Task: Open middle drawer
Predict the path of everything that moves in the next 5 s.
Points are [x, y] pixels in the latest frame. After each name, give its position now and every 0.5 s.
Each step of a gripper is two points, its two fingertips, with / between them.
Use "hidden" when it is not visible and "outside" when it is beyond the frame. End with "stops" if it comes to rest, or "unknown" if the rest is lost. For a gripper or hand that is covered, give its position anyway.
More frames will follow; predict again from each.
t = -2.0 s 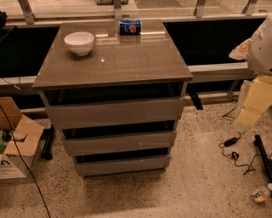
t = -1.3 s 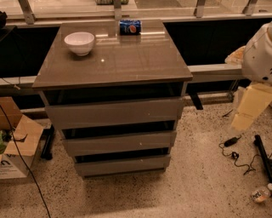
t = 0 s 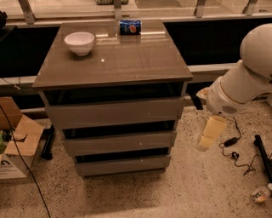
robot gripper: [197, 95]/[201, 149] [190, 106]/[192, 156] [184, 115]/[183, 161] [177, 120]/[174, 163] [174, 123]/[169, 164] [171, 124]/[165, 164] [167, 125]/[157, 163] [165, 123]/[156, 158] [163, 123]/[154, 156] [162, 124]/[152, 155] [161, 126]/[151, 155]

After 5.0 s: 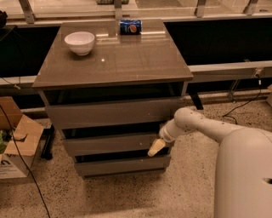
grey wooden drawer: [119, 139] [119, 139] [119, 142] [120, 144] [120, 146] [120, 146] [120, 148] [120, 150] [120, 152] [120, 155] [120, 155]
robot gripper: [161, 126]/[151, 155] [158, 129]/[148, 156] [156, 132]/[148, 154] [154, 134]/[148, 153] [155, 134]/[147, 158] [155, 137]/[148, 164] [156, 141]/[150, 167] [155, 145]/[149, 171] [155, 148]/[149, 175] [156, 152]/[149, 179] [155, 153]/[150, 183]

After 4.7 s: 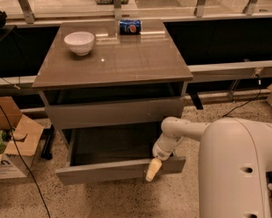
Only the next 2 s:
grey wooden drawer: [120, 155] [120, 155] [120, 157] [121, 160] [121, 163]
robot gripper: [155, 152]/[149, 179] [155, 154]/[150, 185] [156, 157]/[151, 184] [157, 161]/[152, 184] [157, 166]/[152, 195]

